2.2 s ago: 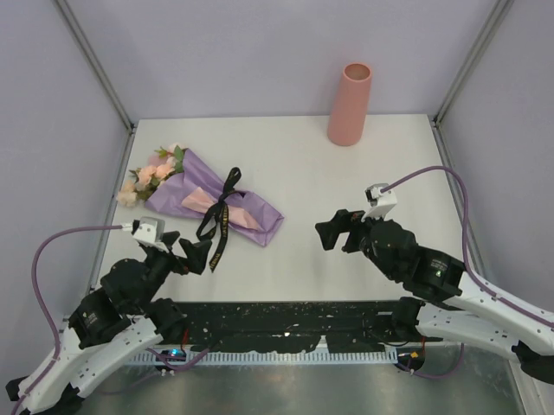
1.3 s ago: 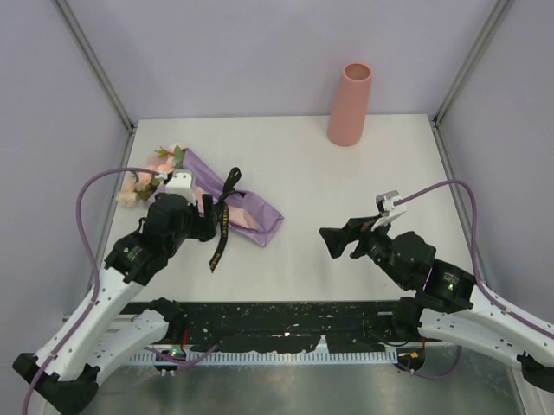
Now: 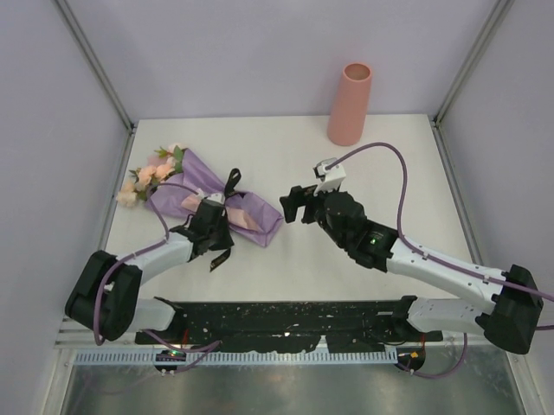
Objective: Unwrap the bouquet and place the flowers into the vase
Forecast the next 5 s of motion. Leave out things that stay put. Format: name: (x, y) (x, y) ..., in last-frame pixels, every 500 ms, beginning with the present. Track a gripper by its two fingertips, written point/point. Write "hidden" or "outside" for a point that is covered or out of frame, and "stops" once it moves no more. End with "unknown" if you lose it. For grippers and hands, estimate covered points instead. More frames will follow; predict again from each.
black ribbon with gold lettering: (222, 220) (221, 233) (220, 239) (220, 242) (219, 244) (220, 244) (221, 243) (225, 240) (229, 232) (235, 218) (240, 209)
purple and pink wrapping paper: (212, 201) (207, 212) (206, 216) (205, 218) (204, 219) (207, 220) (210, 220) (213, 219) (223, 214) stops
bunch of peach flowers: (182, 185) (180, 191) (179, 194) (179, 195) (179, 195) (181, 196) (183, 197) (185, 197) (193, 197) stops
robot's left gripper: (231, 241)/(231, 241) (227, 254)/(228, 254) (226, 261)/(226, 261) (226, 261)/(227, 260) (225, 265)/(225, 264) (224, 267)/(224, 267) (223, 268)/(224, 268) (222, 267)/(223, 267) (219, 265)/(219, 264) (186, 253)/(187, 253) (163, 252)/(163, 251)
robot's right gripper: (282, 198)/(309, 191) (248, 216)/(265, 201) (235, 224)/(242, 208) (221, 216)/(228, 201) (223, 229)/(231, 212) (227, 221)/(228, 219) (234, 209)/(235, 209) (248, 196)/(248, 195) (262, 185)/(262, 185) (277, 170)/(278, 170) (306, 159)/(307, 159)

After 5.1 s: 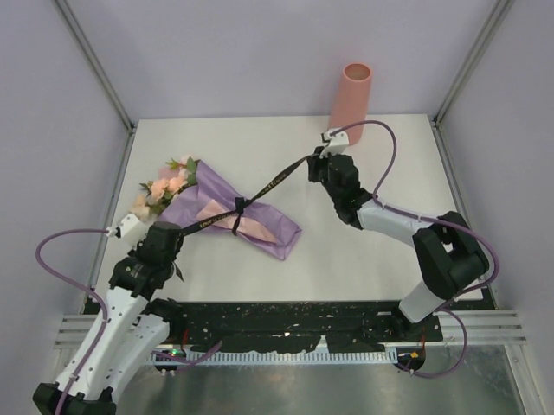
black ribbon with gold lettering: (241, 208) (241, 208) (239, 212) (235, 219) (235, 219) (235, 219) (235, 220) (234, 224) stops
robot's left gripper: (161, 251)/(162, 250) (129, 242)/(129, 242) (129, 238)/(149, 215) (204, 222)/(223, 217) (227, 203)/(242, 202) (239, 213)/(241, 213) (236, 214)/(236, 214) (231, 227)/(232, 227) (231, 230)/(231, 230) stops
robot's right gripper: (309, 157)/(309, 157) (332, 147)/(332, 147) (325, 158)/(334, 159) (307, 179)/(323, 182) (299, 192)/(314, 196) (299, 197)/(315, 199) (270, 199)/(286, 202) (248, 202)/(260, 205) (240, 209)/(249, 212) stops

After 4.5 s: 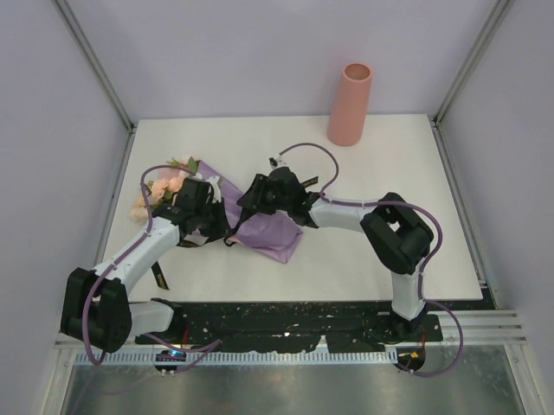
black ribbon with gold lettering: (232, 227) (232, 227) (228, 228) (225, 229) (221, 230) (233, 217) (247, 204) (302, 188) (371, 169) (415, 164) (415, 196)
robot's left gripper: (231, 231)/(231, 231) (228, 234)/(229, 234) (207, 235)/(208, 235) (190, 224)/(203, 221) (202, 225)/(214, 221) (201, 230)/(214, 226) (201, 233)/(213, 230) (200, 234)/(213, 231) (198, 233)/(211, 230) (196, 217)/(211, 214) (200, 222)/(219, 220)
robot's right gripper: (238, 203)/(248, 206) (245, 206)/(246, 206) (250, 187)/(251, 187) (248, 177)/(249, 177) (248, 168)/(248, 168) (251, 153)/(251, 153) (270, 127)/(270, 127) (347, 91)/(348, 91) (448, 62)/(449, 62) (519, 35)/(520, 35) (450, 128)/(451, 128)

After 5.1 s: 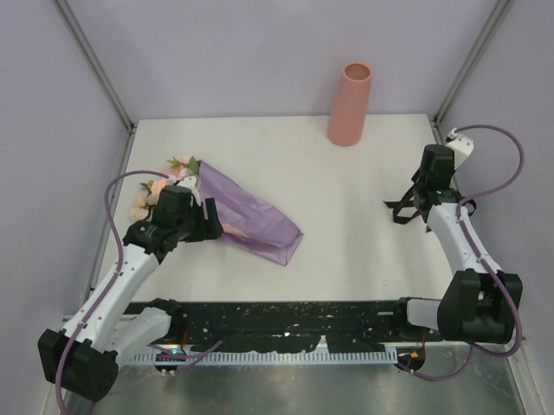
black ribbon with gold lettering: (415, 206) (407, 204) (364, 174) (373, 188) (378, 196) stops
purple and pink wrapping paper: (229, 214) (229, 214) (229, 214) (229, 214) (229, 214) (229, 214) (229, 214) (229, 214) (231, 213) (236, 209) (237, 206)
robot's left gripper: (199, 231)/(222, 228) (184, 237)/(215, 232) (179, 236)/(210, 230) (178, 237)/(208, 229) (174, 244)/(202, 230) (160, 251)/(182, 229) (164, 263)/(184, 239) (161, 265)/(181, 241) (172, 261)/(189, 239) (180, 236)/(202, 218) (186, 216)/(208, 197)
robot's right gripper: (430, 173)/(431, 173) (395, 177)/(396, 177) (341, 104)/(341, 104) (413, 177)/(415, 179) (395, 180)/(419, 193) (348, 175)/(376, 176) (255, 222)/(274, 202) (234, 247)/(245, 231) (247, 216)/(247, 215) (277, 194)/(277, 194) (282, 175)/(284, 175)

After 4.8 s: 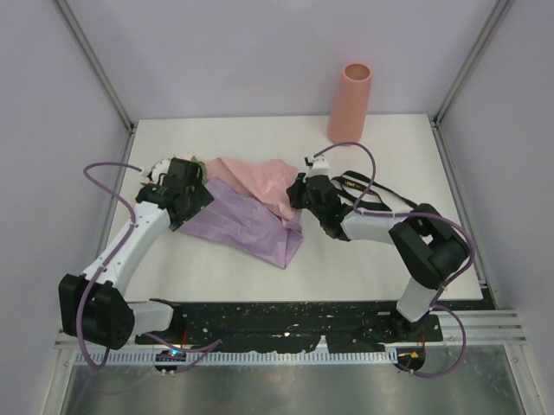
purple and pink wrapping paper: (237, 208) (238, 201) (240, 197) (240, 195) (241, 194) (241, 194) (241, 193) (238, 204) (236, 211) (236, 205) (236, 210)
robot's left gripper: (181, 221)/(204, 202) (192, 201)/(213, 181) (186, 201)/(208, 182) (168, 212)/(196, 199) (179, 227)/(207, 222) (179, 225)/(208, 220) (168, 226)/(198, 218) (147, 219)/(176, 203) (172, 238)/(198, 223) (193, 253)/(215, 238) (187, 247)/(209, 232)
robot's right gripper: (288, 190)/(289, 190) (279, 167)/(280, 167) (288, 161)/(292, 161) (279, 151)/(301, 145) (251, 201)/(266, 190) (253, 207)/(259, 202) (249, 207)/(249, 206) (231, 249)/(231, 248) (244, 276)/(252, 263) (253, 244)/(268, 235) (260, 269)/(274, 261)

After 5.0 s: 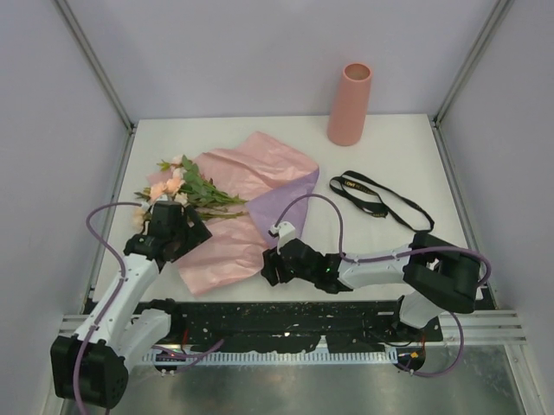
purple and pink wrapping paper: (235, 211) (235, 213) (236, 214) (236, 215) (240, 212) (245, 214) (249, 215) stops
robot's left gripper: (186, 249)/(209, 233) (188, 256)/(211, 241) (197, 258)/(219, 246) (198, 270)/(221, 256) (197, 270)/(220, 256) (191, 270)/(214, 256) (190, 255)/(214, 241) (201, 227)/(226, 219) (233, 252)/(256, 248) (223, 262)/(247, 256) (214, 262)/(240, 256)
robot's right gripper: (262, 272)/(276, 263) (262, 271)/(278, 261) (260, 222)/(288, 212) (250, 217)/(277, 205) (276, 211)/(278, 210) (333, 214)/(333, 214) (342, 235)/(354, 236) (340, 222)/(363, 226) (300, 204)/(315, 203) (301, 215)/(311, 215) (308, 230)/(318, 231)

